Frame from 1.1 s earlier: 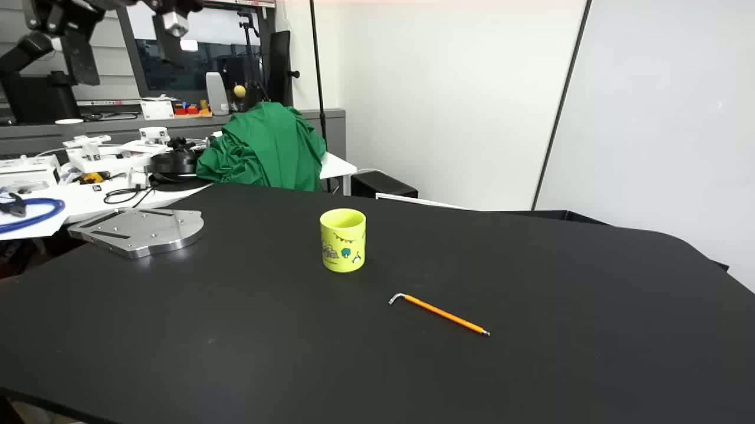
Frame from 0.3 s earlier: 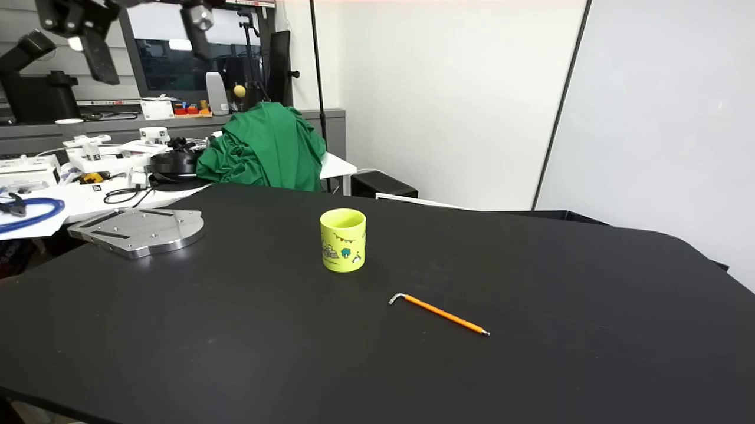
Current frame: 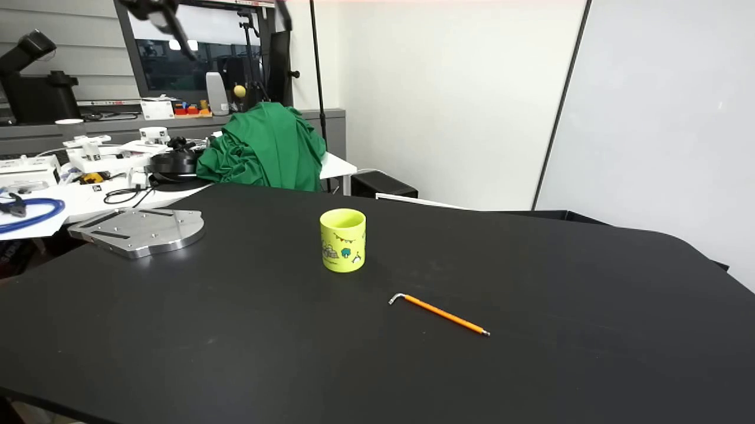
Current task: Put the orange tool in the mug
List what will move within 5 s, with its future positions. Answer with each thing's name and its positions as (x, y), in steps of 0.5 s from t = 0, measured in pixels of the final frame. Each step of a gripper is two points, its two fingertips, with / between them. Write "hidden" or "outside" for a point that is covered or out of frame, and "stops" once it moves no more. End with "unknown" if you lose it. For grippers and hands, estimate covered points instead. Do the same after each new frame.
robot gripper: (192, 59)/(289, 29) (330, 35)/(386, 8) (382, 39)/(421, 14) (391, 58)/(426, 34) (401, 77)/(431, 54) (416, 152)/(445, 127) (431, 228)/(459, 200) (438, 285)/(465, 255) (430, 303)/(454, 273) (425, 304)/(440, 285) (420, 306)/(427, 297)

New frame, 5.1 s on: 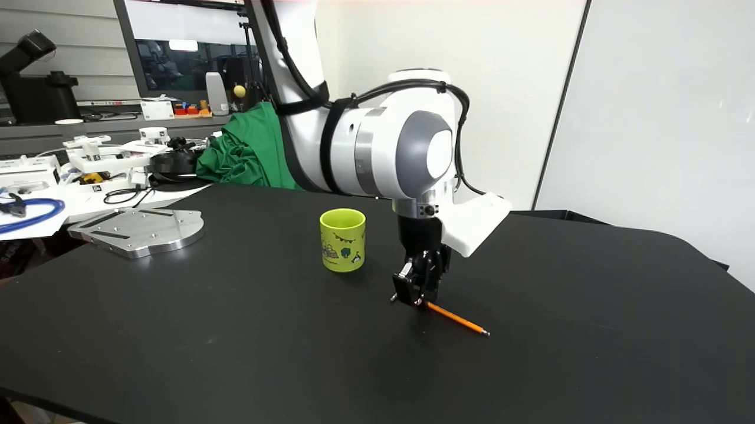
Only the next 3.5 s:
orange hex key: (440, 313) (452, 310) (431, 259) (406, 188) (389, 153) (366, 155) (343, 169) (335, 201)
robot gripper: (419, 306)/(423, 300) (433, 301)/(439, 296) (417, 250)/(423, 246) (396, 173)/(404, 174) (384, 138)/(392, 139) (363, 139)/(371, 139) (340, 153)/(348, 153) (332, 184)/(340, 184)

